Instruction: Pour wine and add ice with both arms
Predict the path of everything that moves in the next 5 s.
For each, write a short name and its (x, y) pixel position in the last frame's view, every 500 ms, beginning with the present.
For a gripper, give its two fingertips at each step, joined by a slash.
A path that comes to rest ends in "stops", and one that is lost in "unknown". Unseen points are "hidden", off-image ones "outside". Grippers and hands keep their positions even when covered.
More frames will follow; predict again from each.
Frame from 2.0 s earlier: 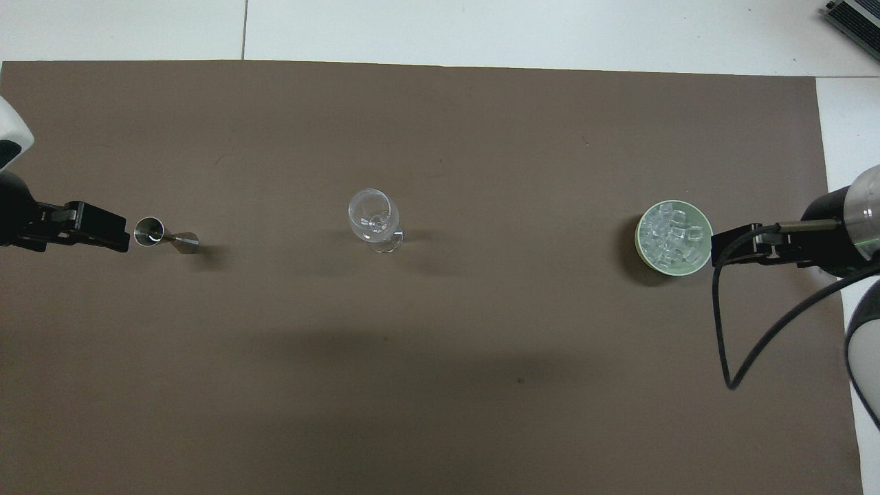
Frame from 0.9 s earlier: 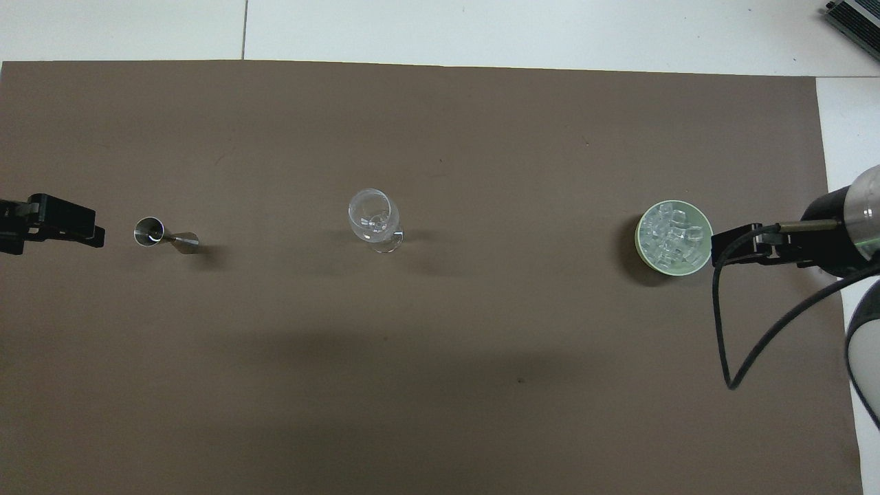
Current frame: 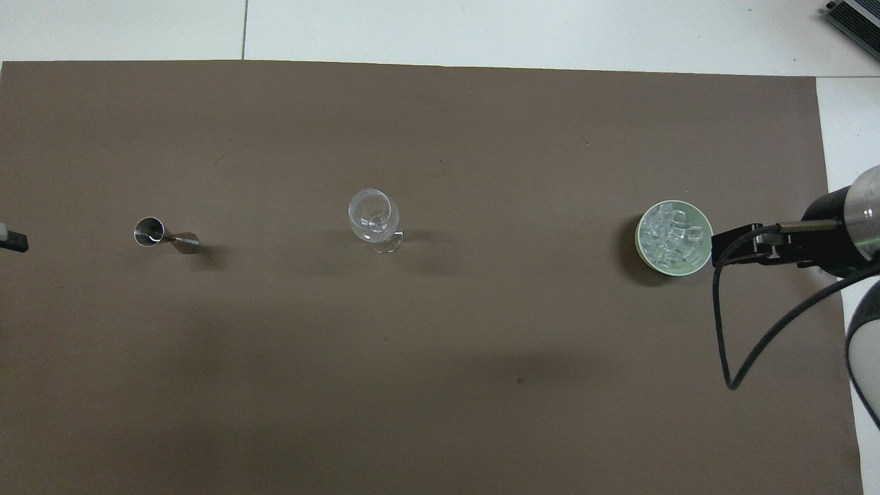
robot's left gripper: (20, 244)/outside (55, 227)/(19, 274) (80, 214)/(64, 273) (88, 225)/(87, 279) (107, 211)/(108, 264) (130, 207)/(132, 257) (144, 205)/(147, 254) (150, 203)/(152, 252) (154, 202)/(156, 251) (162, 206)/(164, 252) (168, 207)/(169, 250)

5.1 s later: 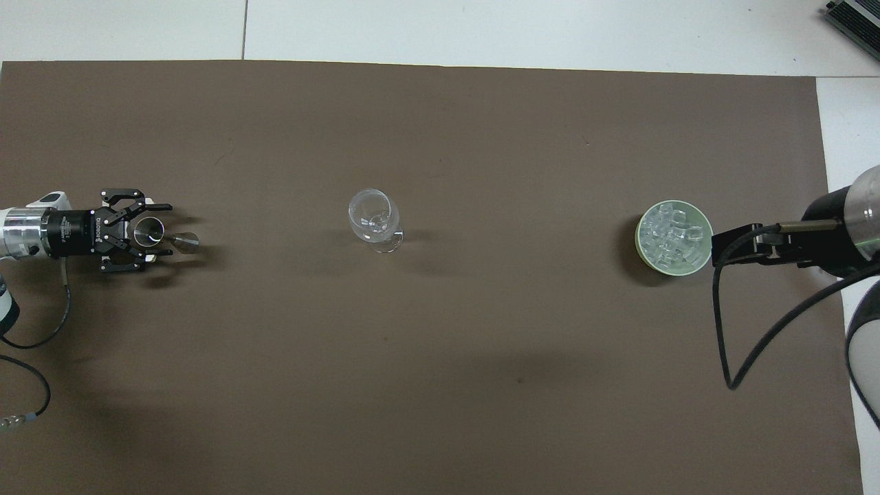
steel jigger: (168, 238) (168, 238) (168, 238) (168, 238) (168, 238) (168, 237) (167, 232) (165, 213) (185, 181) (212, 159) (243, 151)
robot's left gripper: (169, 208)/(170, 249) (173, 211)/(173, 249) (174, 214)/(174, 247) (176, 217)/(175, 248) (176, 221)/(176, 246) (177, 229)/(177, 240) (176, 228)/(176, 239) (170, 207)/(170, 218) (194, 177)/(195, 189) (220, 152)/(221, 164) (253, 144)/(254, 157)

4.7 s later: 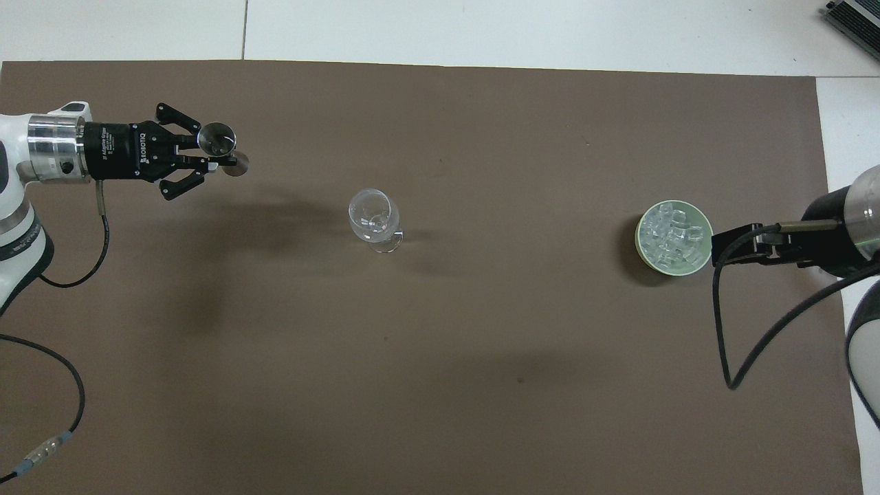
steel jigger: (224, 150) (258, 152) (287, 153) (296, 159) (302, 167) (310, 175) (313, 177) (331, 185) stops
robot's left gripper: (232, 146)/(233, 159) (266, 144)/(267, 157) (290, 147)/(291, 160) (298, 155)/(301, 168) (298, 157)/(301, 170) (311, 165)/(314, 178) (313, 166)/(316, 178) (325, 172)/(327, 184) stops

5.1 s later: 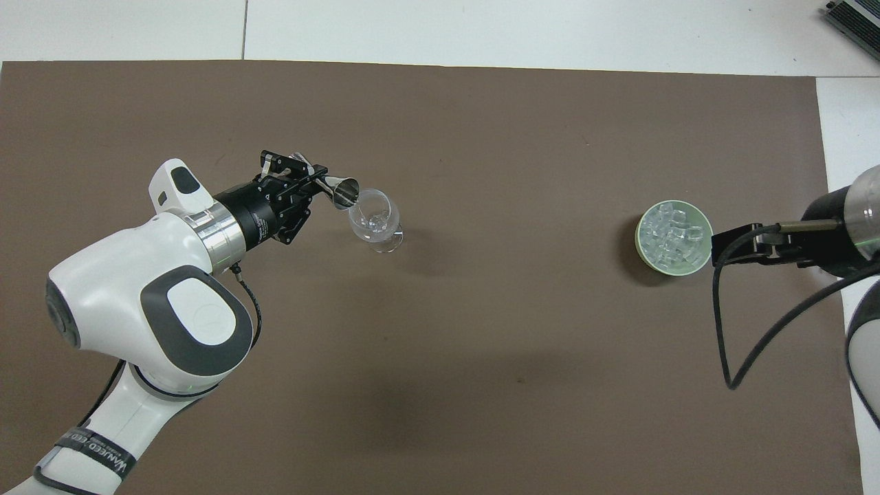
steel jigger: (329, 182) (331, 181) (333, 178) (333, 178) (332, 177) (336, 175) (339, 171) (338, 168) (339, 169) (341, 170) (312, 169)
robot's left gripper: (321, 167)/(322, 178) (326, 167)/(327, 178) (330, 165)/(329, 176) (330, 164)/(328, 174) (332, 164)/(328, 173) (340, 164)/(335, 172) (342, 157)/(337, 165) (341, 154)/(335, 161) (341, 154)/(336, 162) (344, 155)/(339, 163) (313, 152)/(312, 163)
robot's right gripper: (804, 256)/(723, 255) (804, 256)/(723, 255) (804, 256)/(723, 255) (804, 256)/(723, 255) (804, 256)/(723, 255) (804, 256)/(723, 255) (804, 256)/(723, 255) (804, 256)/(723, 255) (804, 256)/(723, 255) (812, 254)/(732, 252) (818, 229)/(738, 228)

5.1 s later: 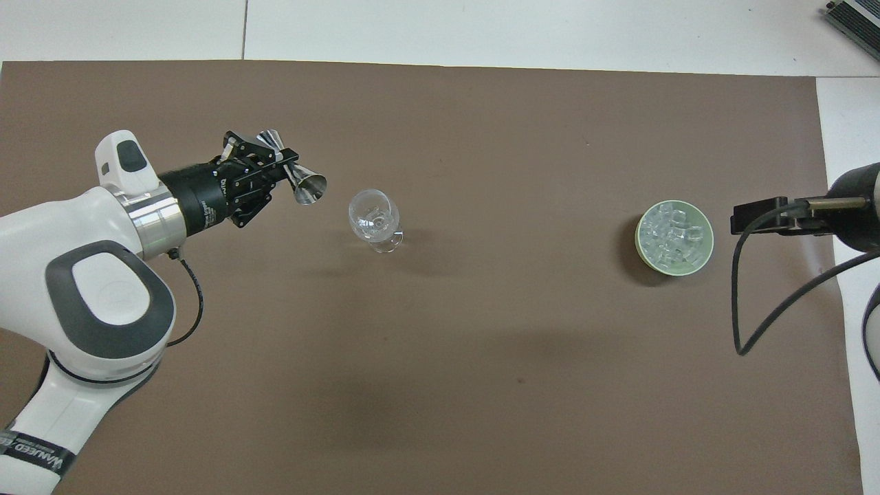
steel jigger: (293, 168) (243, 182) (149, 232) (141, 235) (148, 239) (153, 241) stops
clear ice cube: (670, 258) (670, 258) (670, 258) (670, 258) (670, 258) (669, 258) (669, 258) (675, 252) (651, 225) (602, 203) hidden
robot's left gripper: (290, 152)/(290, 164) (199, 187)/(201, 200) (158, 223)/(161, 235) (148, 227)/(151, 238) (162, 234)/(163, 245) (161, 233)/(163, 244) (166, 236)/(167, 246) (164, 233)/(166, 250) (152, 219)/(156, 265) (131, 216)/(130, 267) (102, 213)/(96, 266)
robot's right gripper: (821, 222)/(743, 222) (800, 198)/(731, 205) (749, 210)/(693, 225) (731, 224)/(682, 246) (713, 228)/(675, 249) (701, 239)/(672, 258) (691, 246)/(679, 253) (704, 235)/(692, 243) (685, 200)/(671, 209) (584, 177)/(567, 181) (467, 162)/(450, 159)

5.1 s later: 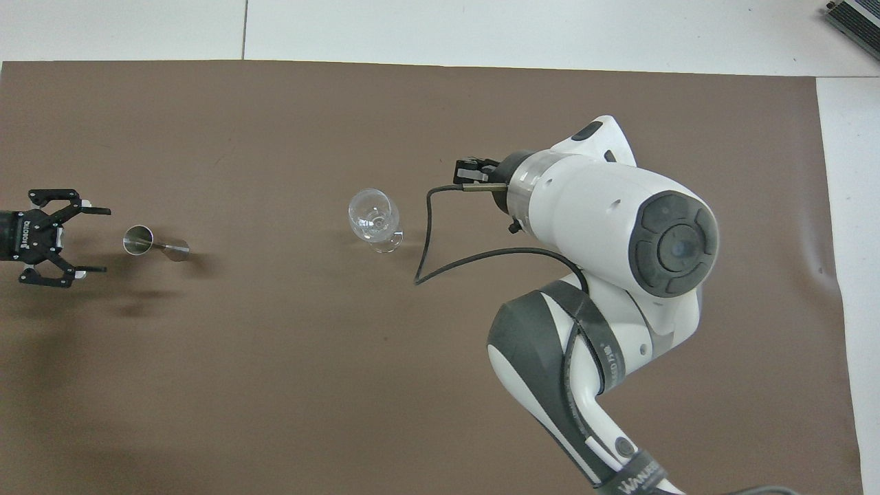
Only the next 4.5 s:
robot's left gripper: (97, 211)/(91, 265) (85, 199)/(67, 253) (88, 185)/(44, 231) (96, 186)/(30, 214) (105, 191)/(29, 214) (96, 207)/(15, 229) (105, 220)/(24, 237) stops
robot's right gripper: (455, 163)/(439, 159) (401, 192)/(385, 189) (389, 191)/(373, 188) (388, 189)/(372, 186) (388, 188)/(369, 184) (391, 187)/(368, 182) (488, 178)/(430, 162) (659, 216)/(589, 202) (780, 229)/(700, 213) (809, 221)/(729, 208)

